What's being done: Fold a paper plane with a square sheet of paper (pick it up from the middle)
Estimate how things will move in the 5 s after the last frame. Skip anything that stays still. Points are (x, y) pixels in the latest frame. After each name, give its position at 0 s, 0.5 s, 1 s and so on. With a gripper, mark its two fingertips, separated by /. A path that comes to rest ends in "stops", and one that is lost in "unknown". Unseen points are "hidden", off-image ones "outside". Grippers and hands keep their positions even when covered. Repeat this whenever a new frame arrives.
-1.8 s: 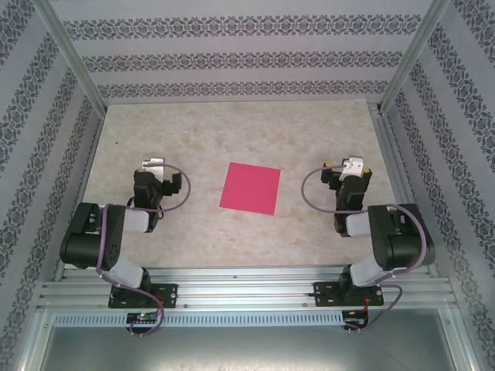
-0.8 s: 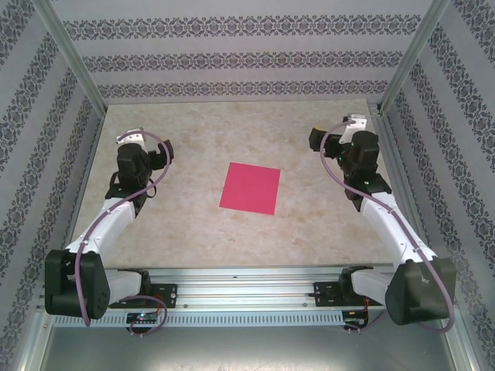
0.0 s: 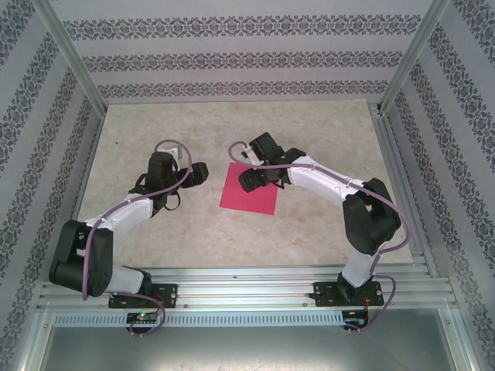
robot's left gripper: (181, 174)/(204, 169) (196, 174)/(218, 168) (182, 174)/(206, 167) (180, 175)/(205, 168) (180, 175)/(204, 169) (180, 175)/(205, 169) (180, 175)/(205, 169) (181, 175)/(205, 169) (180, 177)/(205, 170) (184, 178)/(208, 172) (185, 178)/(209, 173)
robot's right gripper: (245, 184)/(262, 175) (244, 172)/(262, 171) (242, 184)/(259, 184) (242, 186)/(258, 187) (245, 188)/(256, 190) (244, 187)/(257, 189) (237, 182)/(262, 184) (238, 185)/(262, 189) (242, 186)/(260, 188) (242, 186)/(258, 187) (242, 187)/(255, 187)

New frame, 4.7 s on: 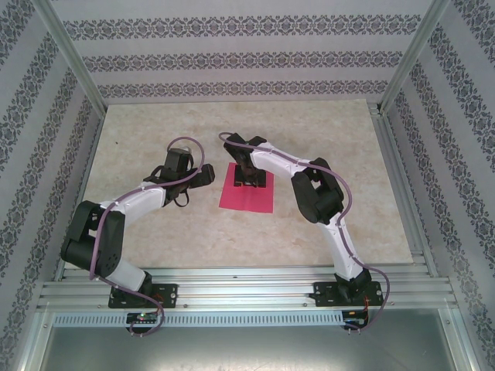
red square paper sheet: (248, 188) (247, 187) (243, 185) (238, 183) (240, 186) (245, 189) (248, 190) stops
robot's left gripper: (185, 179)/(209, 173) (185, 178)/(209, 173) (185, 177)/(209, 171) (185, 176)/(209, 170) (189, 175)/(213, 170) (220, 182)/(239, 179) (233, 186)/(247, 184) (232, 189)/(246, 186) (225, 185)/(239, 182) (227, 184)/(240, 181) (232, 184)/(242, 181)
robot's right gripper: (242, 186)/(257, 187) (242, 187)/(253, 188) (238, 183)/(246, 184) (234, 182)/(242, 184) (241, 182)/(247, 186) (247, 185)/(256, 191) (250, 185)/(261, 192) (257, 190)/(267, 195) stops

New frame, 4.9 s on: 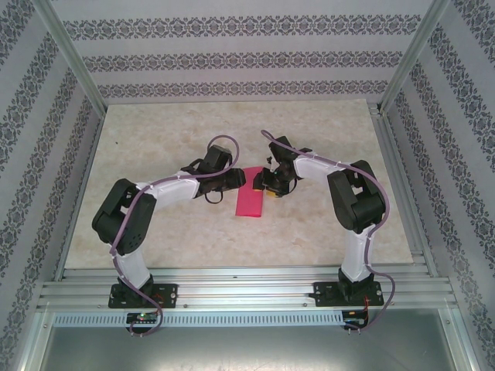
robot's left gripper: (232, 183)/(242, 180) (235, 183)/(245, 180) (235, 183)/(244, 180) (236, 183)/(243, 180) (241, 190)/(246, 188) stops
robot's right gripper: (255, 191)/(266, 195) (255, 191)/(266, 195) (255, 191)/(266, 195) (255, 191)/(267, 195) (255, 191)/(267, 195) (254, 190)/(267, 195) (256, 175)/(261, 177) (254, 185)/(257, 187) (257, 189)/(259, 191) (256, 186)/(259, 188) (256, 179)/(260, 182)

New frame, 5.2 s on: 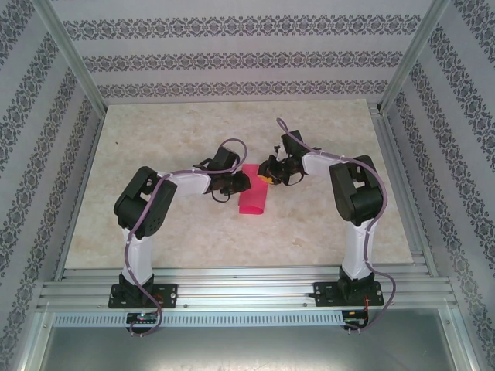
robot's right gripper: (258, 176)/(261, 179) (259, 178)/(263, 180) (259, 166)/(263, 169) (261, 168)/(265, 171) (255, 185)/(259, 189) (256, 190)/(260, 194) (253, 199)/(257, 202) (248, 204)/(253, 207) (250, 207)/(254, 210) (252, 208)/(256, 212) (257, 211)/(261, 214)

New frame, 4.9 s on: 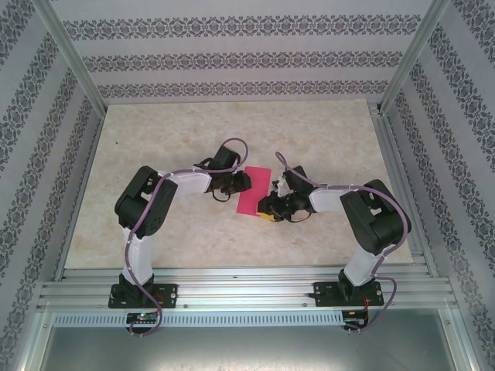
robot's left gripper: (244, 188)/(249, 187) (244, 189)/(249, 187) (244, 188)/(251, 186) (244, 196)/(249, 194) (244, 200)/(248, 198) stops
robot's right gripper: (256, 213)/(260, 216) (255, 201)/(259, 203) (256, 211)/(261, 213) (256, 211)/(261, 213) (254, 209)/(259, 211) (256, 213)/(261, 215) (258, 203)/(263, 205) (258, 183)/(262, 185) (259, 189)/(263, 192) (258, 180)/(262, 183) (259, 170)/(263, 173)

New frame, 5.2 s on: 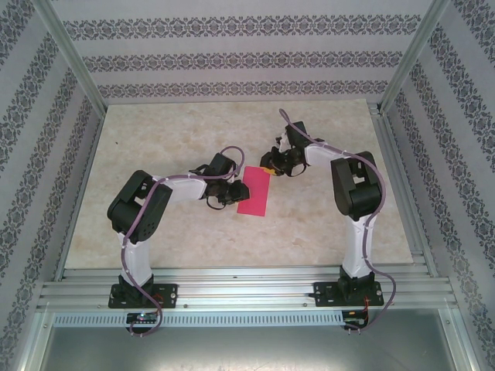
robot's right gripper: (260, 168)/(264, 171) (261, 170)/(265, 173) (262, 168)/(266, 171) (261, 165)/(265, 168) (263, 167)/(267, 170) (261, 171)/(265, 175) (261, 177)/(265, 180) (258, 195)/(262, 198) (254, 207)/(258, 210) (254, 212)/(258, 215) (261, 200)/(267, 202)

